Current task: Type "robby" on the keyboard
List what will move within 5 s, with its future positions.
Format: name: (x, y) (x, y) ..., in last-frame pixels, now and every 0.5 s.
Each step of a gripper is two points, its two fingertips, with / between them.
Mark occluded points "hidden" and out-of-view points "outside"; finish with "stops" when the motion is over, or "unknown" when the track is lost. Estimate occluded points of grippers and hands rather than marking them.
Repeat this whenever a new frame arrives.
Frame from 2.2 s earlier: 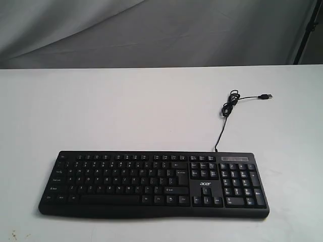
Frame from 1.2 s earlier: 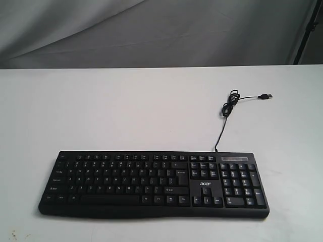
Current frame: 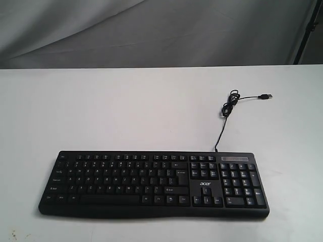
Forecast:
robot's right gripper: outside outside (162, 64)/(162, 64) (104, 148)/(104, 148) (91, 150)/(91, 150) (89, 160)/(89, 160) (91, 167)/(91, 167) stops

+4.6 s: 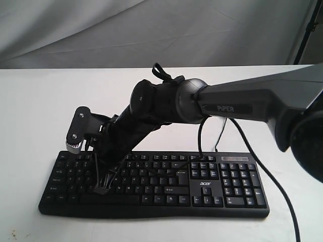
robot's right gripper: (90, 167)/(90, 167) (91, 167)/(91, 167) (93, 167)/(93, 167) (92, 168)/(92, 168) (93, 170)/(93, 170) (93, 162)/(93, 162) (123, 153)/(123, 153) (136, 162)/(136, 162) (137, 163)/(137, 163) (138, 166)/(138, 166) (137, 168)/(137, 168)

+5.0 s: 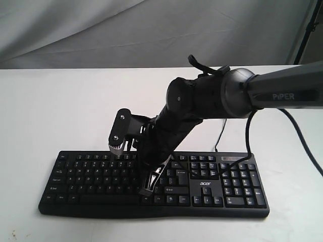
robot's right gripper: (137, 168)/(137, 168) (137, 172)/(137, 172) (128, 166)/(128, 166) (100, 183)/(100, 183) (101, 184)/(101, 184) (102, 184)/(102, 184) (103, 185)/(103, 185) (101, 180)/(101, 180) (103, 184)/(103, 184) (103, 183)/(103, 183) (108, 165)/(108, 165)

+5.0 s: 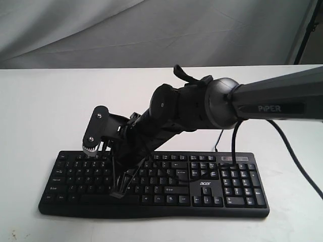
robot's right gripper: (108, 165)/(108, 165) (109, 165)/(109, 165) (110, 168)/(110, 168) (110, 171)/(110, 171) (106, 157)/(106, 157) (84, 69)/(84, 69) (127, 0)/(127, 0) outside stops

